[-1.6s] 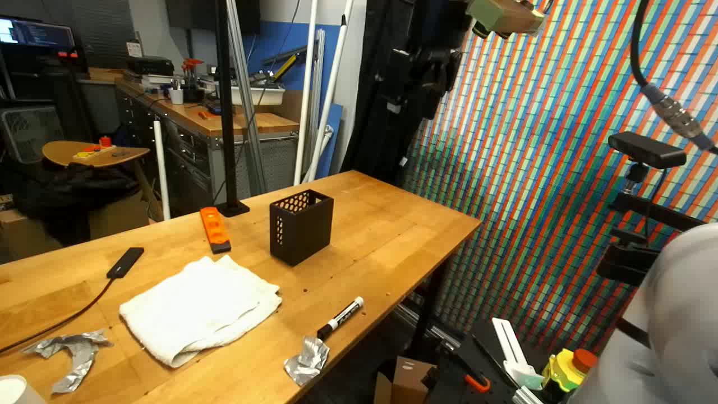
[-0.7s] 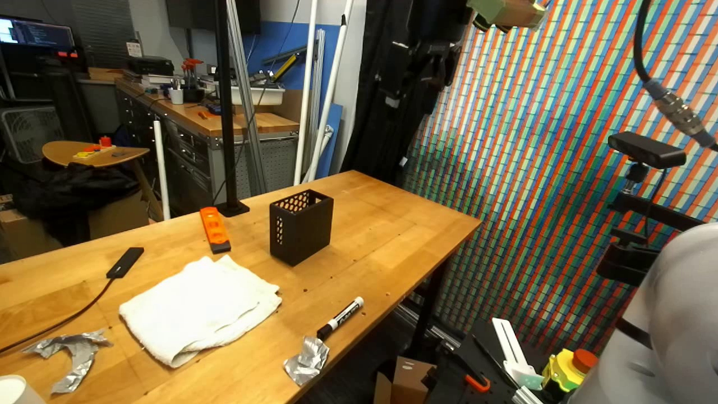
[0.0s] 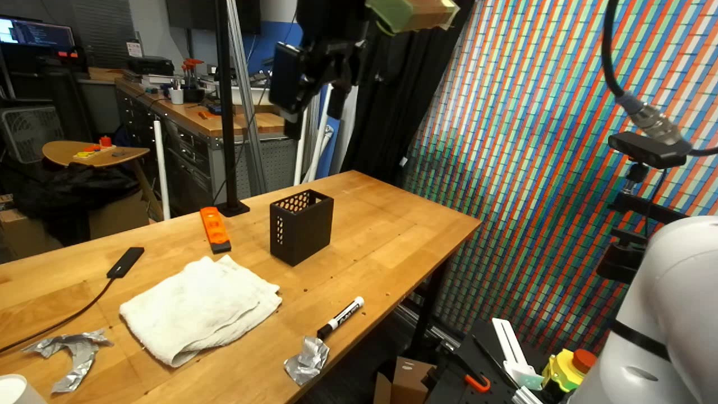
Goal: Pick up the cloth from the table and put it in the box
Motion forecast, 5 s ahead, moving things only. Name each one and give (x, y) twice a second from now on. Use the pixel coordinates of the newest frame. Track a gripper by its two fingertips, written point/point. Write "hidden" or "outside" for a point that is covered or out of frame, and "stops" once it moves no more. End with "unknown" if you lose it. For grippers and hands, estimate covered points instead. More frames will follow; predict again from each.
white cloth: (200, 309) (200, 309) (200, 309) (200, 309) (196, 310) (186, 313) (190, 295) (214, 247) (247, 201) (292, 162) (298, 181)
gripper: (330, 115)/(293, 134) (245, 141)/(201, 164) (208, 210)/(169, 241) (214, 264)/(187, 301) (211, 288)/(187, 326) (195, 302)/(181, 322) (193, 308)/(187, 317) (206, 253)/(199, 261) (257, 167)/(250, 173) (297, 142)/(291, 147) (302, 168)/(298, 173)

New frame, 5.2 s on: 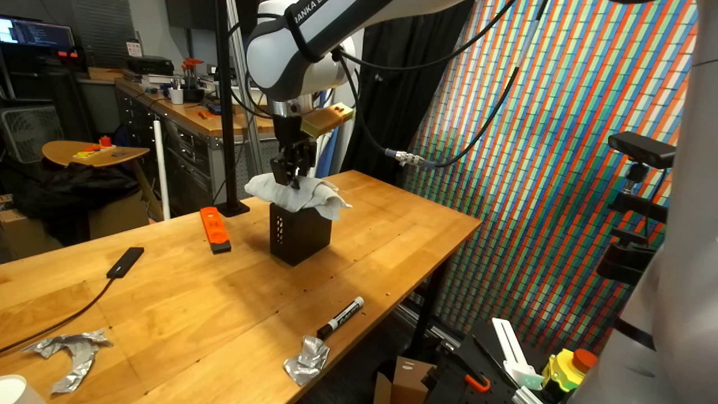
white cloth: (298, 194) (300, 200) (299, 200) (298, 200) (298, 198) (298, 198) (298, 198) (298, 198) (298, 199) (302, 217) (298, 221)
gripper: (302, 186)/(297, 190) (304, 198)/(299, 201) (303, 210)/(298, 213) (302, 217)/(297, 220) (306, 202)/(295, 209) (310, 168)/(291, 179) (306, 177)/(299, 181) (306, 181)/(306, 181) (301, 201)/(301, 201) (306, 223)/(306, 223) (303, 235)/(303, 236)

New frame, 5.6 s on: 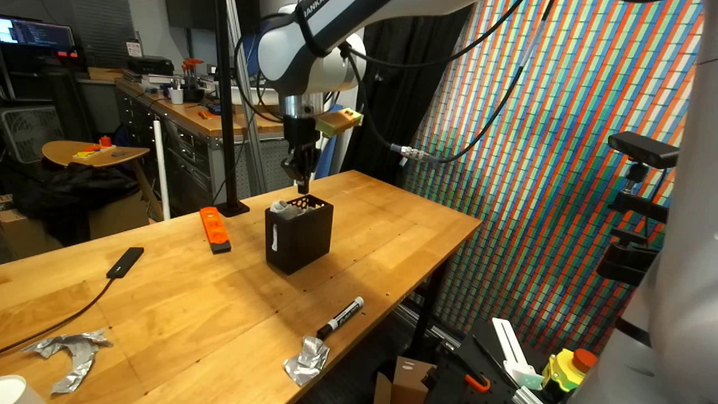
gripper: (305, 191)/(305, 192) (290, 165)/(289, 165) (271, 176)/(271, 176) (280, 195)/(280, 195) (288, 206)/(288, 206) (298, 213)/(297, 213) (298, 216)/(298, 216) (299, 225)/(298, 225) (303, 236)/(302, 236) (298, 238)/(298, 239) (296, 211)/(296, 211)

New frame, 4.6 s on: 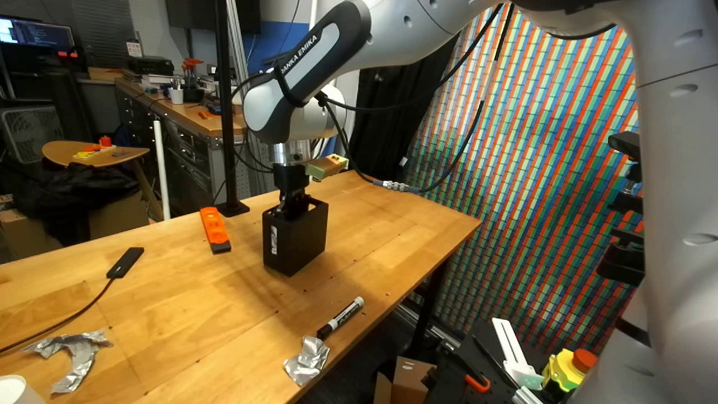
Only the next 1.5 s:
gripper: (297, 238)/(297, 238) (297, 201)/(297, 201) (301, 166)/(298, 169) (304, 159)/(298, 165)

